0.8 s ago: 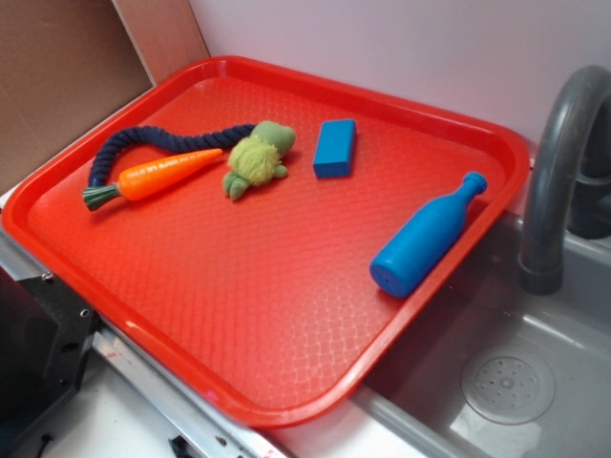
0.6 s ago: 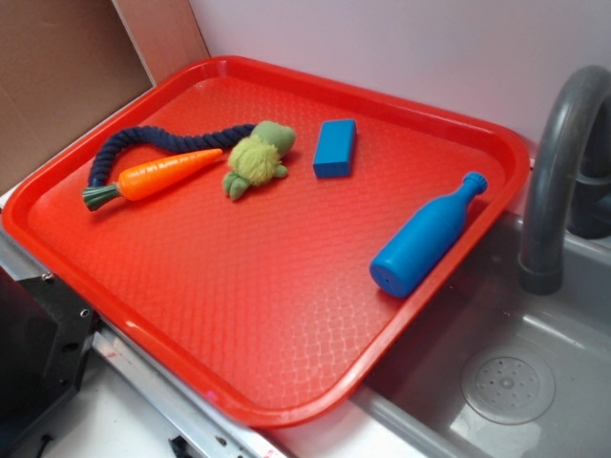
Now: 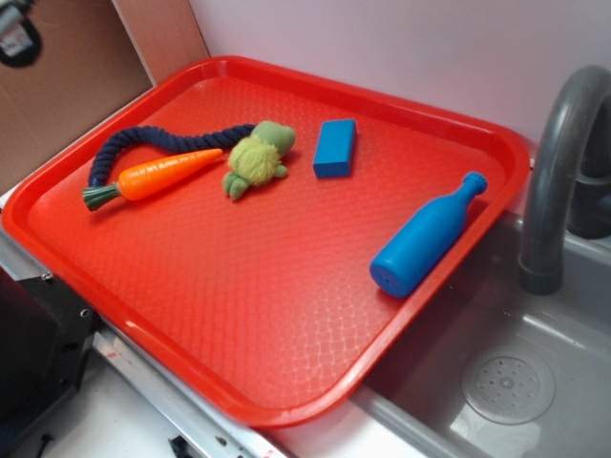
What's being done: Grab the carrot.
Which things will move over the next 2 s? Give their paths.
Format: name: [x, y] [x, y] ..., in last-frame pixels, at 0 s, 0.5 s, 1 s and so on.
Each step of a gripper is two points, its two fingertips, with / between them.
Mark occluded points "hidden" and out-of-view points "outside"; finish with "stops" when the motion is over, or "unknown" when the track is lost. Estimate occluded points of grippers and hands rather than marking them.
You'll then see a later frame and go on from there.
robot's right gripper: [5, 14]/[37, 41] [68, 58]/[93, 96] [101, 97]/[129, 141] [126, 142]/[152, 187] [130, 161]/[153, 200]

